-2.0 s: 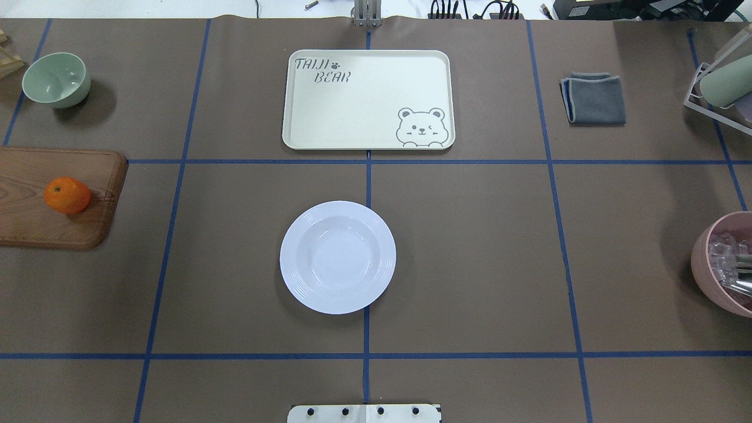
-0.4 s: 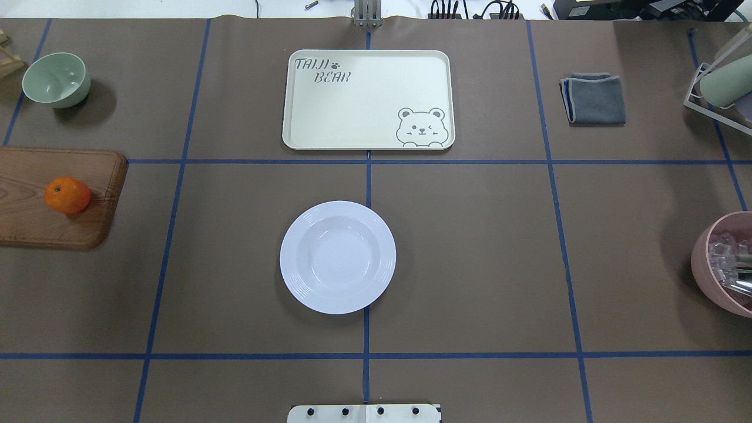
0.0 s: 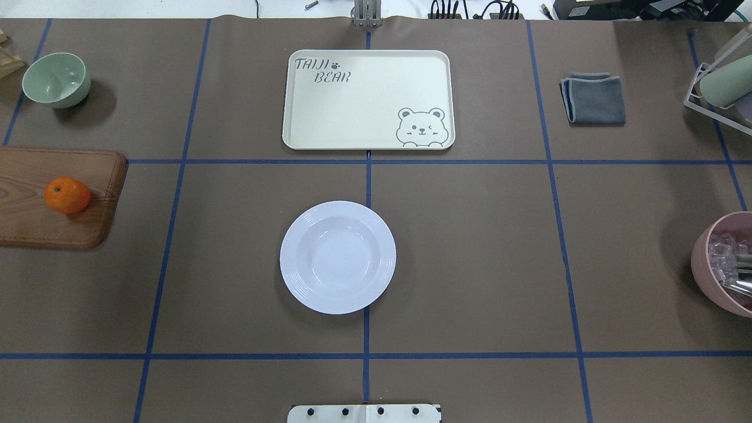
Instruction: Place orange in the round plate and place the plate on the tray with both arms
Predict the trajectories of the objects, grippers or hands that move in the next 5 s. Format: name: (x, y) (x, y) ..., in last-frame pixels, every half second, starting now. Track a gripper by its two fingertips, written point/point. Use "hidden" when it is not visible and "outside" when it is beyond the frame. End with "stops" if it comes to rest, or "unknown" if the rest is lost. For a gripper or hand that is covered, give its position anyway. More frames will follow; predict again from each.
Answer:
orange: (68, 195) (68, 195) (68, 195) (68, 195) (68, 195) (68, 195) (72, 193) (109, 173) (228, 187) (318, 234) (335, 248)
robot's left gripper: outside outside outside/(25, 150) (23, 171)/(67, 179) (39, 181)/(81, 189) (48, 193)/(88, 201) (53, 193)/(85, 200) (84, 161)/(120, 165) (228, 193)/(266, 188) (306, 244)/(343, 239) (320, 254)/(355, 248)

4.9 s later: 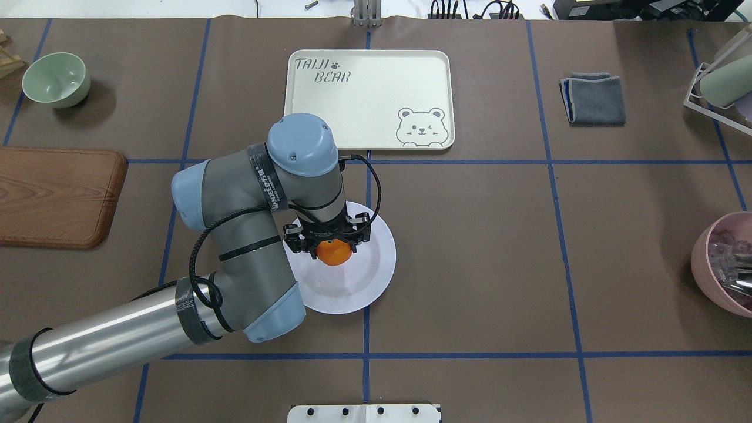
robot's left gripper: (320, 255)/(354, 249) (309, 239)/(355, 231) (244, 182)/(295, 175) (138, 128)/(192, 130) (83, 112)/(137, 114) (58, 99)/(111, 104) (55, 99)/(109, 104) stops
robot's right gripper: outside outside (687, 143)/(727, 147) (571, 171)/(608, 181) (456, 200)/(493, 214) (392, 242)/(428, 255) (375, 264)/(411, 274) (365, 261)/(400, 271) (363, 258)/(396, 269) (358, 255)/(390, 268) (349, 252)/(381, 266)

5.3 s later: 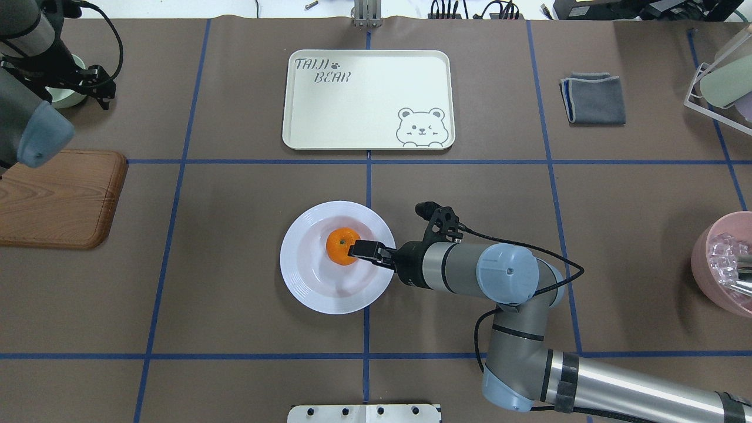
orange: (344, 246) (344, 246) (332, 242) (321, 238) (311, 234) (303, 230) (292, 207) (303, 162) (325, 118) (347, 75) (350, 68)
white round plate: (337, 257) (337, 257) (325, 253) (315, 249) (308, 247) (305, 243) (303, 218) (313, 173) (334, 128) (354, 83) (356, 75)
robot's left gripper: (52, 100)/(105, 105) (52, 100)/(105, 105) (51, 101)/(104, 105) (51, 100)/(105, 105) (49, 98)/(103, 102) (48, 97)/(102, 102) (48, 97)/(101, 102) (48, 96)/(102, 100) (47, 95)/(101, 99) (41, 90)/(95, 94) (28, 80)/(84, 85)
robot's right gripper: (348, 252)/(380, 266) (347, 252)/(379, 266) (342, 249)/(371, 263) (343, 248)/(356, 254) (342, 248)/(346, 250) (337, 243)/(339, 244) (335, 225)/(337, 226) (351, 171)/(353, 172) (376, 109)/(377, 111) (392, 80)/(393, 82) (383, 74)/(384, 76)

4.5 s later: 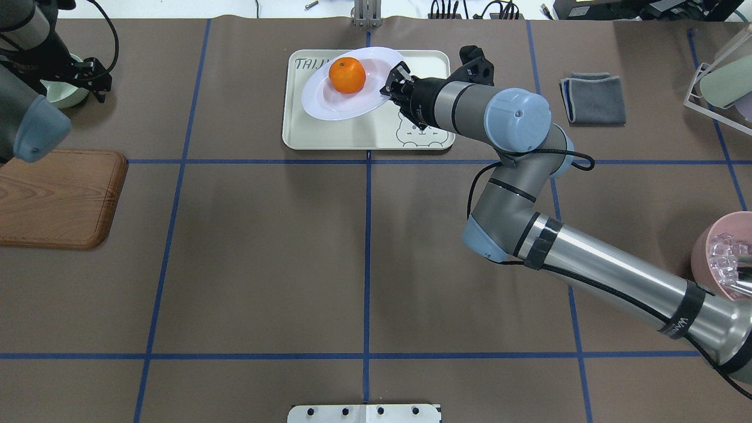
white round plate: (354, 83) (355, 75) (357, 67) (360, 78) (363, 87) stops
robot's left gripper: (41, 90)/(96, 95) (28, 80)/(84, 85) (26, 79)/(83, 84) (26, 79)/(83, 84) (23, 76)/(80, 82) (20, 75)/(78, 81) outside/(57, 74) outside outside outside outside
robot's right gripper: (392, 80)/(393, 82) (384, 74)/(385, 76) (379, 75)/(380, 77) (377, 78)/(380, 84) (385, 92)/(411, 118) (428, 116)/(466, 131) (525, 118)/(570, 120) (637, 107)/(688, 94) (741, 133)/outside outside outside

